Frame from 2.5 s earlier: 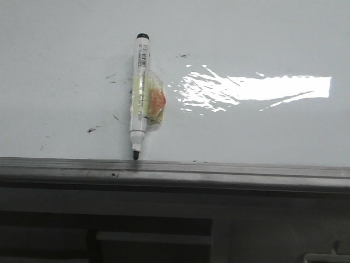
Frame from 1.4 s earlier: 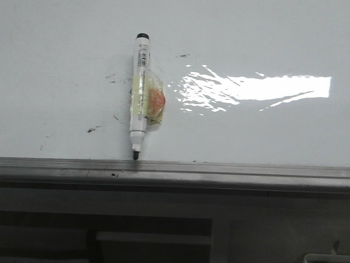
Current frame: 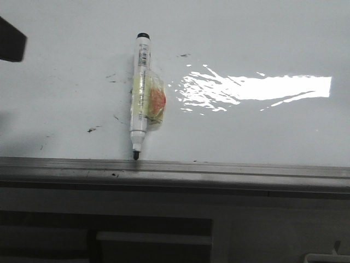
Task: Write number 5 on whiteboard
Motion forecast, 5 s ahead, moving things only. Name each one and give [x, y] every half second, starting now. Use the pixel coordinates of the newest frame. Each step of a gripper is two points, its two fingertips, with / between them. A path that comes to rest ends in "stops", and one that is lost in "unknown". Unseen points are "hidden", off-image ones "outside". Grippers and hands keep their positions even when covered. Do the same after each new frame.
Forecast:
white marker with taped red magnet: [141, 96] [141, 96] [165, 87] [189, 78] [213, 68] [198, 92] [193, 85] [203, 48] [244, 0] [260, 7] [264, 37]
left gripper: [25, 49]/[0, 55] [143, 107]/[100, 114] [157, 108]/[126, 103] [170, 110]/[152, 93] [183, 111]/[178, 82] [167, 138]/[164, 107] outside outside outside outside outside
right gripper: outside outside outside outside [231, 60]/[235, 41] [199, 77]/[211, 62] [186, 66]/[202, 55] [189, 38]/[205, 30] outside outside [262, 19]/[275, 12]

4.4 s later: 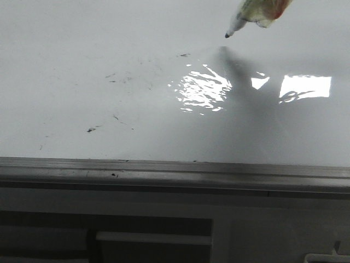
white marker with taped red magnet: [259, 1] [263, 31] [270, 53] [299, 94] [293, 69] [277, 28] [269, 16] [270, 20] [281, 18] hidden hidden
right gripper: outside [262, 19]/[275, 12] [270, 37]/[282, 29] [299, 75]/[311, 68] outside outside outside [269, 1]/[281, 0] [279, 0]/[291, 0] outside outside

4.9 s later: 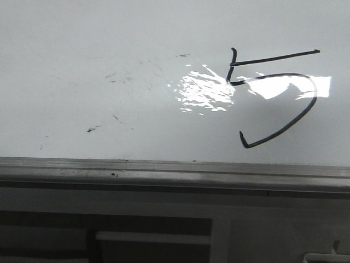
white marker with taped red magnet: hidden [211, 0] [203, 0] [199, 0] [180, 0] [146, 0] [129, 0] [115, 0] [118, 5] [141, 20] [155, 36]
left gripper: outside outside [126, 14]/[104, 0] [126, 11]/[104, 0] [144, 12]/[122, 0] [168, 26]/[144, 5] [164, 38]/[150, 13] [157, 34]/[140, 15] [160, 41]/[141, 35] [175, 62]/[157, 69] [187, 78]/[171, 85]

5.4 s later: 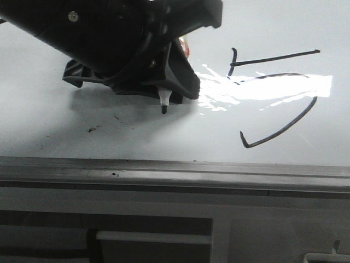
white marker with taped red magnet: [166, 48] [168, 48] hidden [182, 37] [189, 65] [194, 83] stops
left gripper: [197, 90]/[182, 98] [200, 90]/[184, 98] [201, 86]/[181, 96] [201, 83]/[178, 94] [204, 82]/[177, 94] [208, 79]/[175, 93] [209, 49]/[161, 71] [207, 2]/[139, 36] outside outside outside

